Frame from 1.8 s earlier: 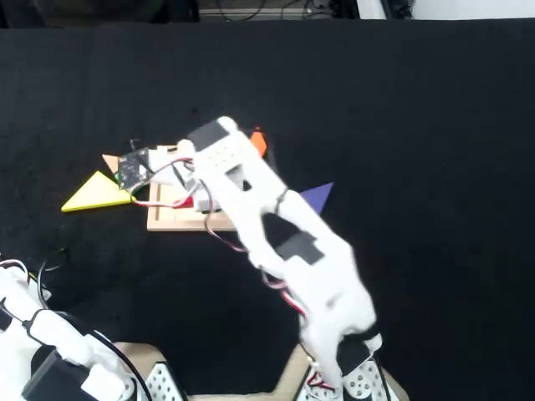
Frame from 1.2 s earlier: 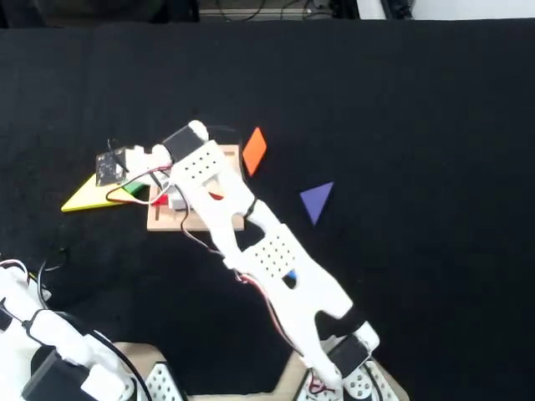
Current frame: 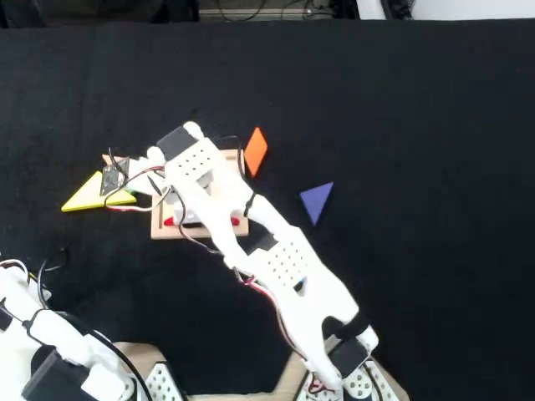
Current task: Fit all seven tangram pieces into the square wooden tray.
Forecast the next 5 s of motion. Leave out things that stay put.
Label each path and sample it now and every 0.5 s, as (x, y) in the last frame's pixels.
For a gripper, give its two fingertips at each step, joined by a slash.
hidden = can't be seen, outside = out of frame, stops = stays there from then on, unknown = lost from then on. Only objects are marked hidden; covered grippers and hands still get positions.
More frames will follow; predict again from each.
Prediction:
large yellow triangle: (99, 194) (99, 194) (99, 194) (99, 194) (99, 194) (99, 194) (99, 194) (100, 191) (106, 179) (104, 182) (89, 197)
green square: (133, 177) (133, 177) (133, 177) (133, 177) (133, 177) (133, 177) (133, 177) (134, 174) (136, 162) (136, 163) (135, 167)
left gripper: outside outside outside outside outside outside (78, 207)/(93, 203) (86, 203)/(107, 186) (95, 212)/(120, 179) (98, 207)/(123, 170) (87, 231)/(123, 194)
right gripper: (197, 224)/(199, 189) (199, 210)/(201, 183) (211, 187)/(215, 170) (208, 191)/(212, 174) (231, 192)/(239, 176) (294, 186)/(311, 173) (344, 191)/(367, 181) (343, 227)/(364, 220) (335, 233)/(355, 224) stops

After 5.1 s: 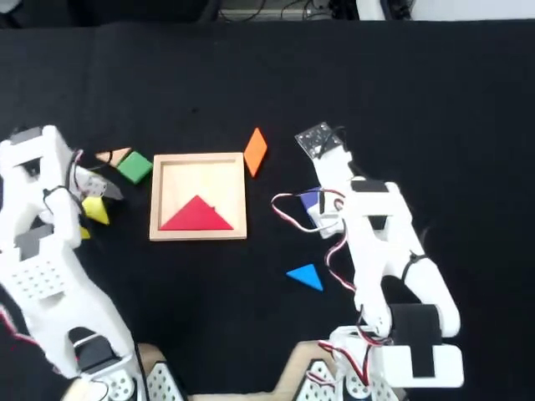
left gripper: (85, 236)/(123, 199) (20, 238)/(64, 205) (49, 205)/(95, 178) (60, 212)/(99, 186) (67, 212)/(107, 184) (67, 212)/(105, 183) (67, 213)/(105, 185) (68, 213)/(104, 187) (68, 213)/(103, 189) (68, 213)/(102, 191) (68, 204)/(103, 183)

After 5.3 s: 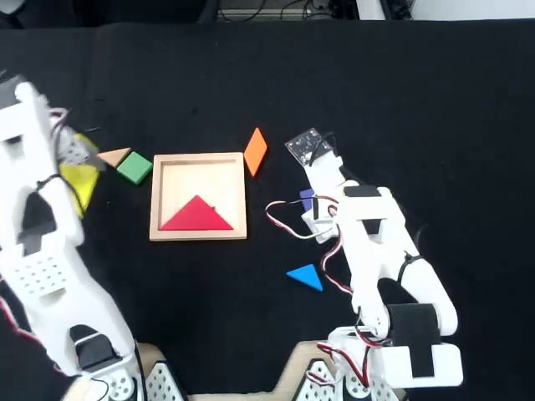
large yellow triangle: (78, 182) (140, 157) (161, 175) (173, 185) (173, 189) (165, 187) (164, 188) (169, 189) (170, 190) (169, 193) (167, 198)
left gripper: (69, 190)/(104, 170) (128, 163)/(171, 156) (149, 178)/(191, 177) (161, 187)/(202, 188) (160, 190)/(202, 191) (153, 189)/(195, 189) (151, 189)/(193, 190) (151, 190)/(201, 188) (145, 160)/(209, 154) (155, 155)/(218, 151) (168, 157)/(226, 157)
right gripper: (332, 239)/(352, 229) (351, 225)/(372, 220) stops

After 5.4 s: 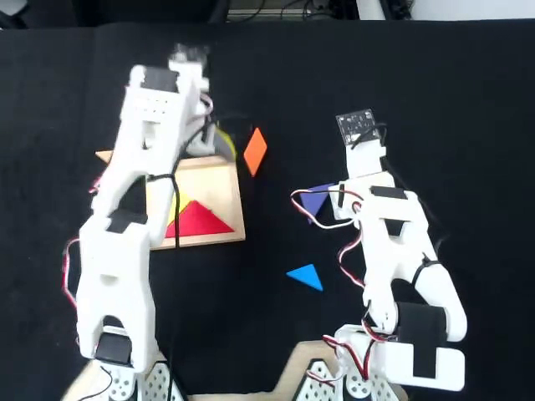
orange parallelogram: (255, 151) (255, 151) (255, 151) (255, 152) (253, 156) (237, 151) (222, 146) (217, 169) (218, 192) (219, 201) (219, 202)
left gripper: (179, 159)/(233, 161) (224, 141)/(262, 155) (239, 157)/(272, 177) (244, 156)/(277, 175) (242, 153)/(263, 164) (227, 152)/(248, 155) (212, 151)/(234, 146) (207, 173)/(229, 166) (208, 195)/(230, 189) (208, 201)/(239, 201) (199, 184)/(232, 181)

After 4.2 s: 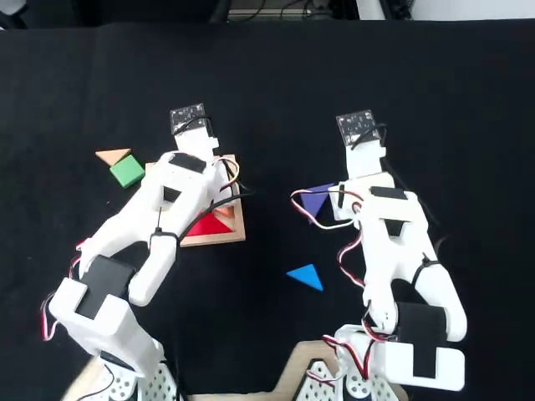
orange parallelogram: (219, 197) (219, 204) (218, 201) (219, 205) (221, 207) stops
left gripper: (208, 200)/(231, 194) (208, 201)/(244, 206) (192, 173)/(224, 164) (206, 190)/(222, 187) (208, 193)/(223, 190) (163, 181)/(190, 176) (96, 163)/(136, 151) (101, 166)/(130, 147) (106, 170)/(124, 144) (105, 163)/(125, 143) (99, 158)/(118, 140)

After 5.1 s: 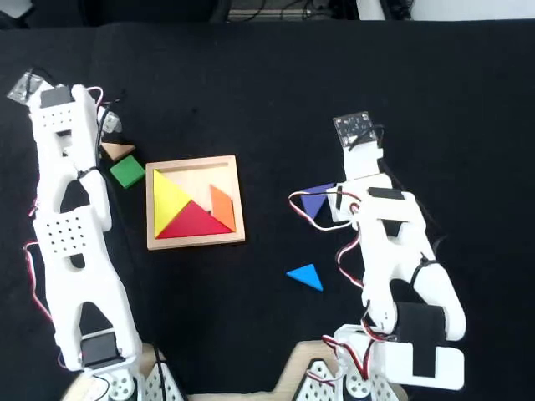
square wooden tray: (194, 202) (194, 202) (194, 202) (194, 202) (194, 202) (194, 202) (194, 202) (194, 202) (194, 202) (195, 202) (206, 202)
large red triangle: (194, 224) (194, 224) (194, 224) (194, 224) (194, 224) (194, 224) (194, 224) (194, 224) (194, 224) (195, 224) (205, 223)
large yellow triangle: (166, 202) (166, 202) (166, 202) (166, 202) (166, 202) (166, 202) (166, 202) (166, 202) (166, 202) (168, 202) (180, 199)
small tan triangle: (117, 150) (118, 150) (118, 149) (117, 149) (112, 153) (109, 139) (148, 125) (186, 176) (193, 189) (203, 197) (212, 201)
orange parallelogram: (222, 208) (222, 208) (222, 208) (222, 208) (222, 208) (222, 208) (222, 208) (222, 208) (222, 208) (224, 208) (234, 207)
left gripper: (98, 157)/(117, 140) (108, 159)/(126, 142) (108, 158)/(125, 141) (107, 158)/(120, 142) (103, 161)/(115, 147) (100, 147)/(112, 133) (139, 128)/(156, 119) (177, 174)/(197, 173) (184, 187)/(204, 187) (192, 194)/(214, 195) (189, 199)/(224, 203)

